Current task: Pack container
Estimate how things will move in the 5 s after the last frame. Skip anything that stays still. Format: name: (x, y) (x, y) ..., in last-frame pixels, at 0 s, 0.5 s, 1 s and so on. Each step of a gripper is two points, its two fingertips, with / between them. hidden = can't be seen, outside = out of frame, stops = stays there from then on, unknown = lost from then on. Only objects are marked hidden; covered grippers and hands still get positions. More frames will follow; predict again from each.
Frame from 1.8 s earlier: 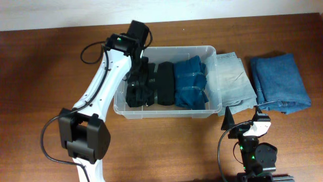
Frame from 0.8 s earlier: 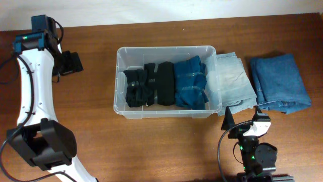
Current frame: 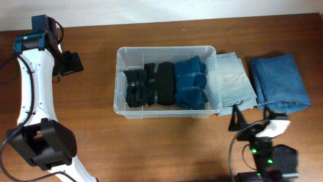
folded light blue jeans: (234, 83) (234, 83) (234, 83) (234, 83) (234, 83) (234, 83) (234, 83) (235, 83) (235, 83) (238, 78) (245, 66)
robot's right gripper: (235, 105)/(261, 107) (239, 78)/(267, 84) (269, 67)/(290, 81) (248, 74)/(264, 80) (229, 75)/(248, 70) (232, 79)/(251, 74) (228, 85)/(245, 81) (233, 82)/(238, 81) (236, 81)/(237, 81) (241, 72)/(242, 72) (247, 65)/(248, 65)

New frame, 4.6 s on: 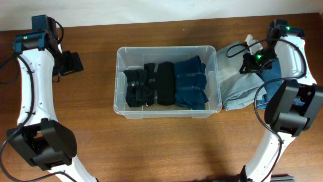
folded light blue jeans: (238, 76) (247, 63) (251, 45) (211, 53) (171, 60) (145, 67) (143, 71) (140, 76) (140, 79) (141, 80) (142, 81)
robot's right gripper: (242, 71)/(242, 71) (251, 60)/(251, 60) (256, 45)/(257, 45) (202, 49)/(203, 49) (162, 58)/(163, 58) (148, 64)/(149, 64) (143, 69)/(143, 69) (143, 73)/(144, 73) (146, 78)/(147, 78) (145, 78)/(146, 78) (144, 80)/(149, 80)

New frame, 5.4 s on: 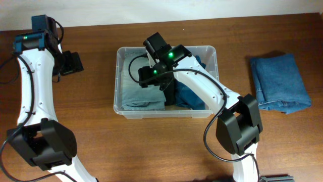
robot's right gripper: (140, 84)/(156, 82) (161, 68)/(178, 68) (159, 73)/(159, 73) (146, 88)/(146, 88) (147, 97)/(147, 97) (137, 81)/(137, 81) (130, 65)/(131, 65) (132, 75)/(136, 73) (172, 50)/(176, 49) (266, 47)/(274, 51) (310, 63)/outside

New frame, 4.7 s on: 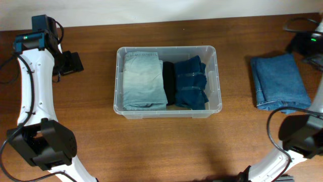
folded dark blue jeans: (279, 83) (279, 83) (279, 83) (279, 83) (279, 83) (279, 83) (279, 83) (279, 83) (275, 84) (272, 84) (270, 84)
robot's right gripper: (289, 52)/(311, 66) (312, 69)/outside (305, 75)/outside (306, 74)/outside (309, 79)/(320, 88) (319, 76)/(319, 76) (320, 83)/(320, 83) (309, 94)/(309, 94) (297, 101)/(297, 101) (288, 103)/(288, 103) (311, 81)/(311, 81)

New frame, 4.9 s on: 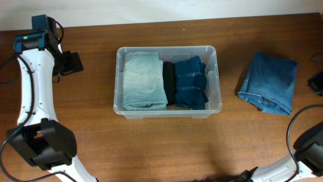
folded dark blue jeans: (270, 84) (270, 84) (270, 84) (270, 84) (269, 84) (269, 84) (268, 83) (270, 76) (280, 62) (281, 61) (277, 67)
robot's right gripper: (310, 83)/(310, 83) (303, 70)/(322, 84) (290, 79)/(308, 91) (276, 81)/(291, 88) (276, 81)/(290, 88) (281, 83)/(284, 85) (282, 83)/(282, 84) (288, 69)/(288, 69) (296, 55)/(296, 55) (299, 53)/(299, 53) (295, 55)/(296, 55)

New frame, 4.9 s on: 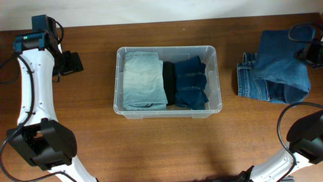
folded dark blue jeans: (278, 67) (275, 68) (273, 69) (269, 71) (266, 73) (263, 71) (261, 71) (259, 74) stops
robot's right gripper: (296, 55)/(296, 55) (284, 54)/(284, 54) (303, 59)/(303, 59) (306, 61)/(306, 61) (269, 54)/(274, 55) (248, 56)/(264, 57) (241, 57)/(258, 59) (240, 69)/(255, 73) (241, 69)/(257, 73) (288, 64)/(306, 74) (270, 80)/(283, 90)

